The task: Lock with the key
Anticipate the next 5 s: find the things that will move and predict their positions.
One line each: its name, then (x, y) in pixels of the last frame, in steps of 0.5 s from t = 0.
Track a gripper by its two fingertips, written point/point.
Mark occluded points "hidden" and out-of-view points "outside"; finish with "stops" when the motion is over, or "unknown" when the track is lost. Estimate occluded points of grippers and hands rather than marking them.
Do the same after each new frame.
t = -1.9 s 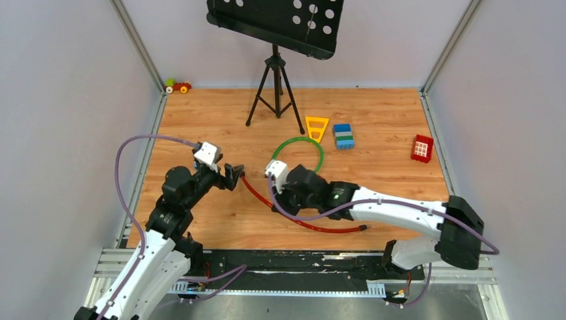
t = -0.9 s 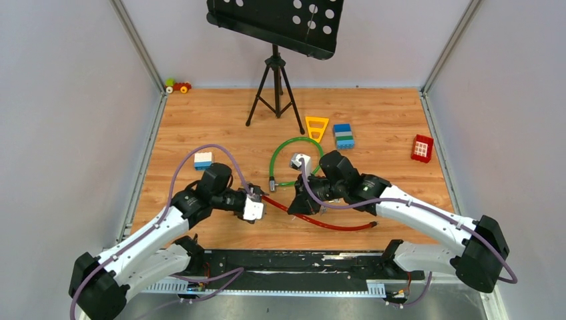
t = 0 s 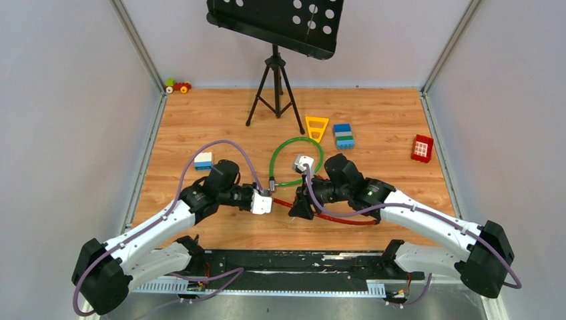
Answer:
red cable lock: (314, 210) (312, 202) (309, 194) (310, 194) (311, 194) (311, 192) (300, 182) (291, 169) (283, 156) (283, 152) (283, 150)
small silver keys of the red lock: hidden hidden hidden hidden (257, 200) (254, 198) hidden hidden hidden hidden (230, 165)
robot's left gripper: (270, 200)/(270, 200) (271, 200)/(271, 200) (272, 184)/(272, 197) (270, 183)/(271, 195) (273, 188)/(274, 191) (273, 185)/(273, 185) (262, 174)/(262, 174) (251, 156)/(251, 156) (243, 148)/(243, 148) stops
robot's right gripper: (289, 214)/(293, 205) (290, 205)/(291, 202) (295, 192)/(296, 190) (299, 194)/(300, 191) (301, 196)/(302, 193) (301, 196)/(303, 189) (309, 189)/(315, 177) (310, 190)/(316, 182) (315, 183)/(321, 178) (312, 180)/(316, 177) (315, 174)/(319, 171)

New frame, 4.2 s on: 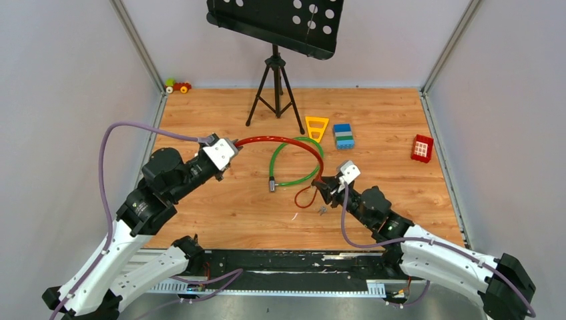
red cable lock: (282, 153) (283, 151) (284, 149) (284, 148) (284, 146) (284, 140) (281, 133) (272, 124) (266, 117) (263, 117) (261, 117)
small silver keys of the red lock: hidden hidden (230, 165) (232, 166) (234, 166) (237, 166) (242, 164) (251, 161) (258, 162) (254, 162) (251, 162)
robot's left gripper: (241, 145)/(241, 145) (241, 144)/(241, 144) (241, 144)/(241, 144) (244, 145)/(244, 145) (244, 145)/(244, 145) (245, 144)/(245, 144) (240, 133)/(240, 133) (235, 130)/(235, 130) stops
robot's right gripper: (314, 183)/(320, 179) (311, 179)/(315, 176) (319, 174)/(325, 170) (315, 174)/(321, 170) (319, 165)/(325, 162) (321, 163)/(323, 161) (325, 137)/(328, 137) (290, 141)/(293, 141) (282, 128)/(283, 130) (276, 130)/(277, 131) (273, 131)/(274, 133)

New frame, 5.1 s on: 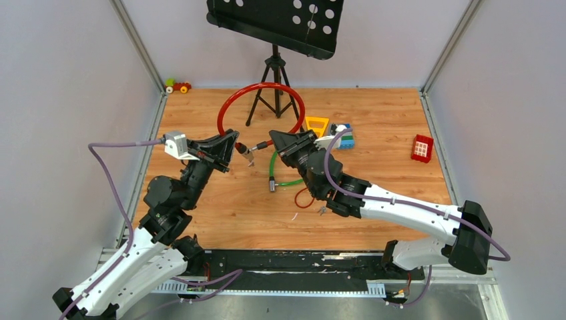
red cable lock: (261, 118) (260, 118) (259, 118) (258, 119) (261, 120) (265, 122) (262, 120) (259, 121) (260, 121) (268, 122) (273, 125)
small silver keys of the red lock: (250, 162) (251, 163) (251, 163) (248, 164) (246, 167) (246, 171) (242, 169) (242, 167) (244, 166) (248, 170) (258, 171)
robot's left gripper: (234, 130)/(234, 130) (234, 130)/(234, 130) (234, 130)/(234, 130) (233, 131)/(233, 131) (234, 131)/(234, 131) (236, 136)/(236, 136) (232, 134)/(232, 134) (232, 134)/(232, 134) (236, 135)/(236, 135) (245, 141)/(245, 141) (249, 144)/(249, 144)
robot's right gripper: (273, 132)/(275, 134) (270, 133)/(271, 135) (268, 134)/(270, 136) (266, 136)/(268, 138) (268, 139)/(269, 141) (281, 136)/(282, 138) (269, 135)/(270, 137) (262, 140)/(263, 142) (262, 140)/(264, 142) (269, 135)/(270, 138) (278, 132)/(279, 135)

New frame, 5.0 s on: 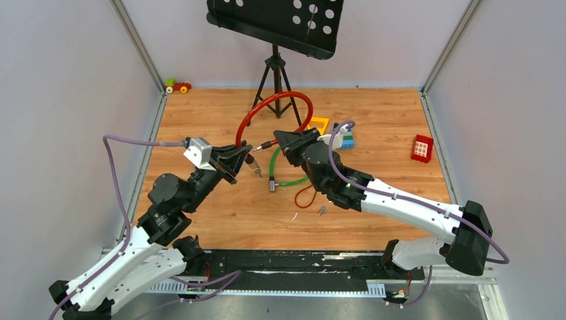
red cable lock: (273, 124) (276, 139) (279, 154) (279, 177) (276, 194) (274, 199) (270, 202) (270, 203) (270, 203) (269, 197) (269, 185)
small silver keys of the red lock: (258, 171) (260, 170) (262, 168) (267, 178) (271, 190) (273, 198) (272, 200) (271, 200) (271, 199) (271, 196) (268, 189)
robot's left gripper: (250, 144)/(250, 144) (246, 152)/(246, 152) (251, 173)/(251, 173) (246, 193)/(246, 193) (246, 209)/(246, 209) (247, 218)/(247, 218) (247, 219)/(247, 219) (246, 218)/(246, 218) (246, 217)/(246, 217) (246, 216)/(246, 216) (246, 196)/(246, 196)
robot's right gripper: (278, 132)/(279, 134) (288, 129)/(290, 130) (288, 127)/(290, 126) (279, 156)/(280, 152) (278, 163)/(278, 158) (280, 165)/(280, 160) (271, 170)/(270, 166) (273, 173)/(272, 168) (273, 173)/(273, 168) (267, 174)/(267, 169) (268, 164)/(268, 160)

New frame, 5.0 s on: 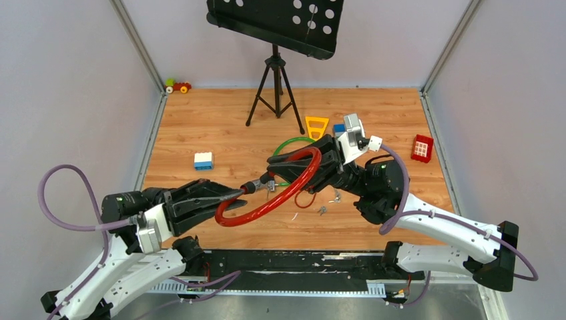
red cable lock: (269, 187) (271, 163) (272, 149) (273, 147) (274, 145) (277, 146) (281, 147) (281, 147) (281, 137) (281, 129) (279, 124)
small silver keys of the red lock: (268, 190) (266, 175) (264, 165) (262, 163) (260, 161) (263, 163) (267, 165) (267, 166) (268, 164) (267, 162) (263, 165)
robot's left gripper: (246, 197)/(246, 197) (246, 169)/(246, 169) (249, 157)/(249, 157) (251, 156)/(251, 156) (250, 154)/(250, 154) (252, 156)/(252, 156) (256, 160)/(256, 160) (257, 160)/(257, 160) (256, 156)/(256, 156) (259, 146)/(259, 146) (257, 144)/(257, 144)
robot's right gripper: (268, 165)/(268, 161) (272, 149)/(273, 145) (279, 136)/(281, 134) (282, 134)/(284, 132) (276, 139)/(277, 137) (277, 138)/(279, 136) (281, 136)/(283, 134) (281, 136)/(282, 134) (279, 135)/(281, 134) (282, 131)/(283, 131) (276, 131)/(278, 131)

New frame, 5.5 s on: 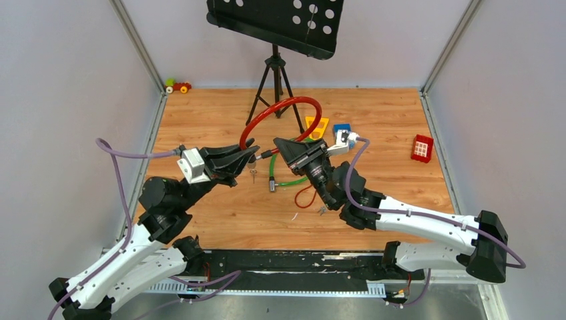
red cable lock: (279, 126) (284, 130) (285, 133) (284, 134) (284, 133) (282, 129) (272, 116) (266, 110) (268, 114) (260, 104) (264, 107)
small silver keys of the red lock: (253, 174) (260, 170) (258, 172) (256, 176) (261, 176) (261, 173) (260, 169) (263, 167) stops
robot's left gripper: (258, 143)/(258, 143) (263, 149)/(263, 149) (263, 151)/(263, 151) (263, 150)/(263, 150) (261, 150)/(261, 150) (251, 143)/(251, 143) (237, 129)/(237, 129) (242, 136)/(242, 136) (237, 132)/(237, 132) stops
robot's right gripper: (275, 141)/(276, 142) (280, 138)/(281, 140) (278, 141)/(279, 142) (276, 148)/(277, 150) (301, 143)/(302, 145) (323, 149)/(335, 154) (343, 162)/(359, 158) (283, 188)/(290, 168) (258, 187)/(268, 162) (255, 167)/(266, 151) (254, 162)/(259, 155)

